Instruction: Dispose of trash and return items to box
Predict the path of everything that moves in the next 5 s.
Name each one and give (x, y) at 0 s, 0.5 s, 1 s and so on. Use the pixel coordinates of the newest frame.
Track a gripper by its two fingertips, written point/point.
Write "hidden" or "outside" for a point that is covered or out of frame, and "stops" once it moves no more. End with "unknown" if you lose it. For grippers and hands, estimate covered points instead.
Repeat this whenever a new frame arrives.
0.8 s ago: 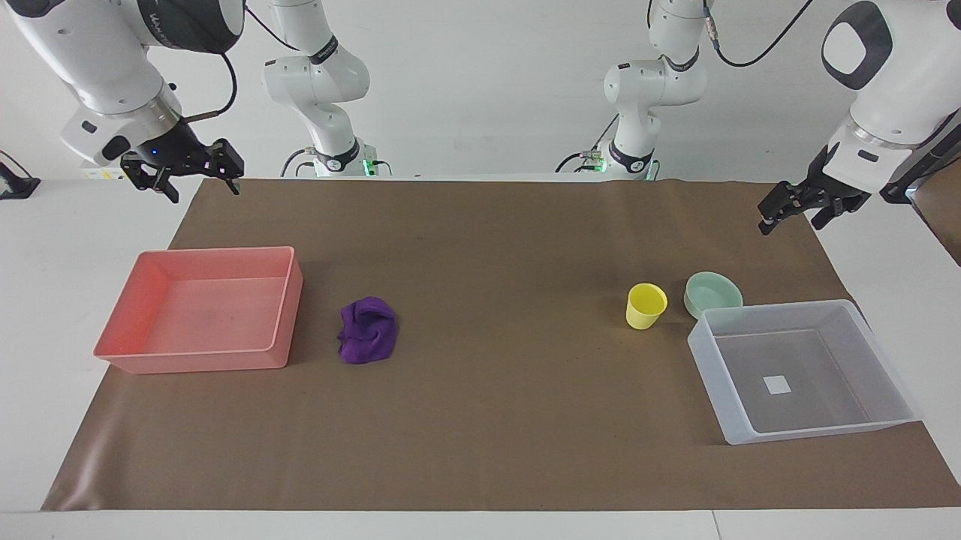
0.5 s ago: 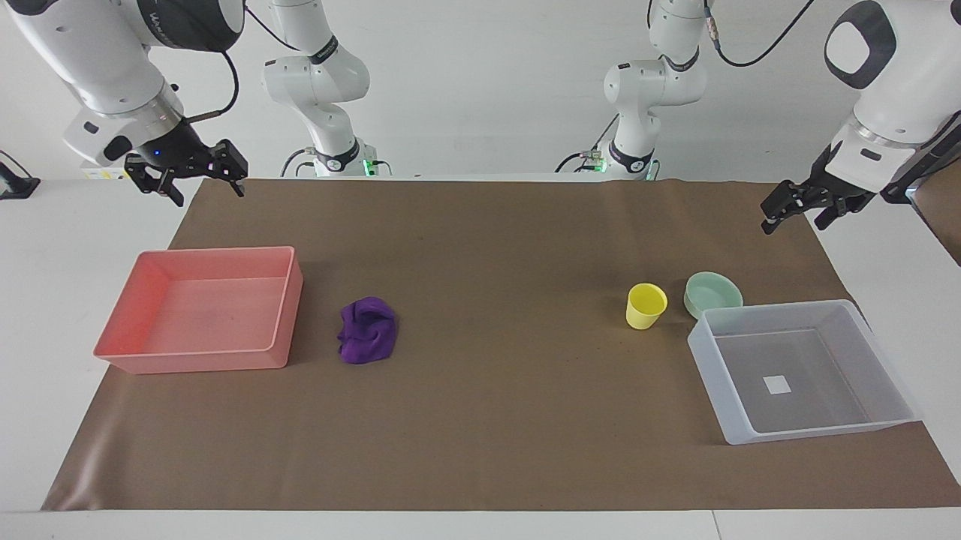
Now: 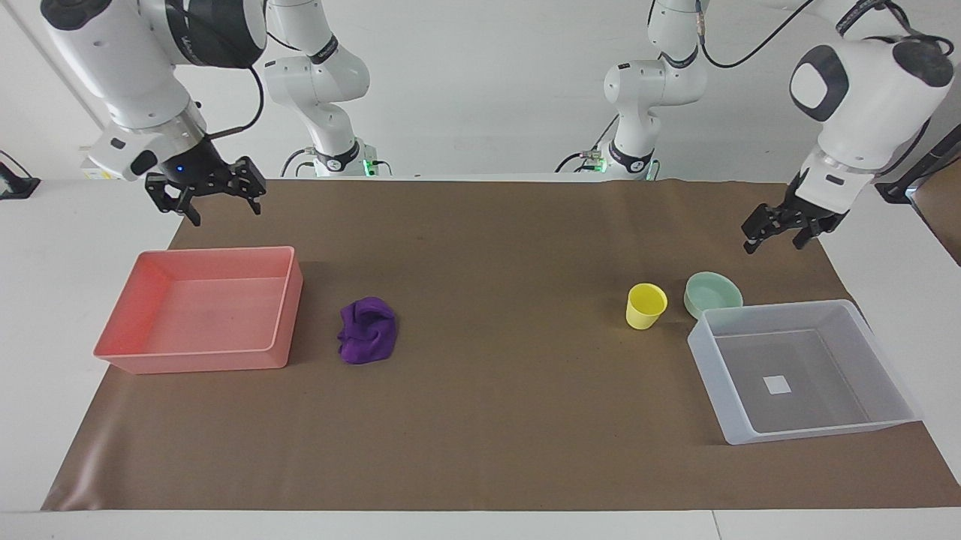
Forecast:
purple cloth: (366, 330) (366, 330) (366, 330) (365, 331) (349, 318) (266, 279) (220, 283) (228, 301) (235, 312) stops
pale green bowl: (713, 295) (713, 296) (709, 297) (710, 293) (743, 274) (776, 358) (779, 388) stops
yellow cup: (646, 306) (646, 306) (646, 306) (646, 306) (646, 306) (646, 306) (646, 306) (646, 306) (646, 306) (650, 303) (689, 289)
robot's left gripper: (750, 251)/(794, 246) (720, 281)/(757, 274) (720, 305)/(737, 302) (735, 291)/(737, 290) (772, 266)/(774, 266) (816, 352)/(818, 352) (799, 382)/(813, 376) (737, 294)/(777, 284) (640, 294)/(674, 286) (661, 304)/(667, 302) (700, 277)/(701, 277)
robot's right gripper: (205, 226)/(260, 216) (291, 300)/(338, 288) (332, 336)/(373, 325) (348, 333)/(361, 330) (340, 311)/(346, 309) (264, 268)/(270, 266) (198, 273)/(203, 273) (219, 296)/(226, 295) (202, 298)/(244, 293) (247, 296)/(295, 287) (220, 247)/(273, 239)

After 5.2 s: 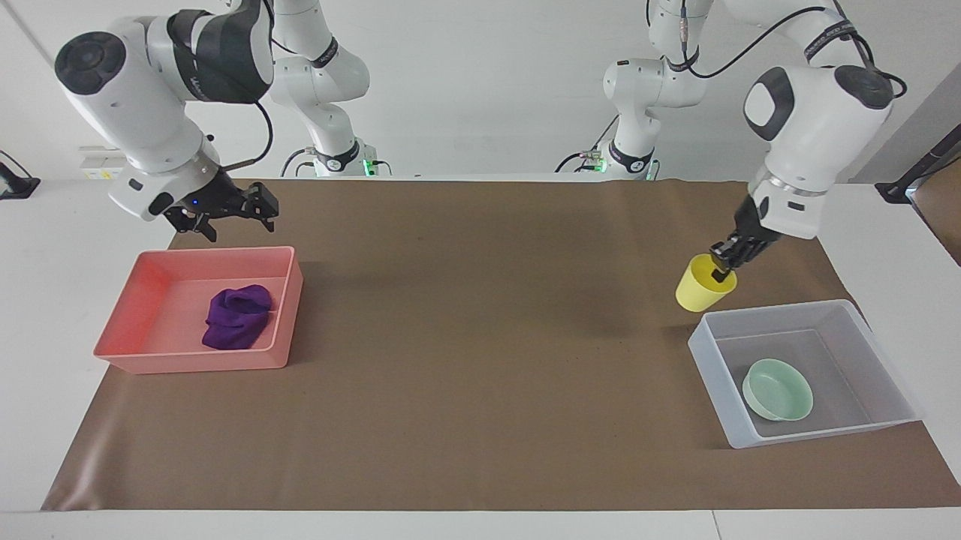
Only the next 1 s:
yellow cup: (704, 283) (789, 367) (779, 381)
robot's left gripper: (748, 285)/(749, 284) (799, 365)/(800, 364) (788, 353)/(811, 340)
robot's right gripper: (212, 222)/(265, 214) (209, 182)/(262, 174) (217, 191)/(270, 182)

